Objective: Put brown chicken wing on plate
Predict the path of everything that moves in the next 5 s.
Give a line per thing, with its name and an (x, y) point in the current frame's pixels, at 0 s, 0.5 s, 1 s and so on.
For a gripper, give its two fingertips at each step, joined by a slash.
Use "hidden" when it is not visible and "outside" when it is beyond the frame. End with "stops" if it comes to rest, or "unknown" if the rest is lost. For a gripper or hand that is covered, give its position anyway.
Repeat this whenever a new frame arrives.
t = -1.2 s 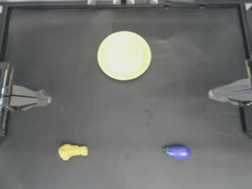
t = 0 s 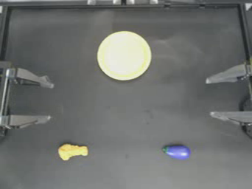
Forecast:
brown chicken wing: (72, 152) (72, 152) (72, 152) (72, 152) (72, 152) (73, 152) (75, 152) (81, 138) (94, 92) (106, 60) (120, 52)
robot's left gripper: (49, 84)/(42, 121) (56, 93)/(52, 125) (63, 110)/(60, 141) (70, 125)/(68, 154) (75, 135)/(73, 164) (72, 138)/(71, 165) (71, 143)/(72, 165) (81, 135)/(81, 158) (91, 78)/(95, 101) (106, 44)/(111, 66) (120, 38)/(124, 58)

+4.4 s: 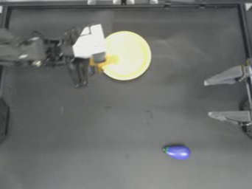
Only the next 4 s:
brown chicken wing: (103, 62) (116, 54) (124, 51) (124, 55) (124, 57) (124, 59) stops
robot's left gripper: (100, 50)/(105, 72) (117, 37)/(121, 58) (124, 43)/(127, 62) (123, 43)/(125, 62) (125, 41)/(128, 63) (126, 28)/(130, 53) (117, 34)/(119, 64) (99, 55)/(100, 88) (87, 76)/(86, 110)

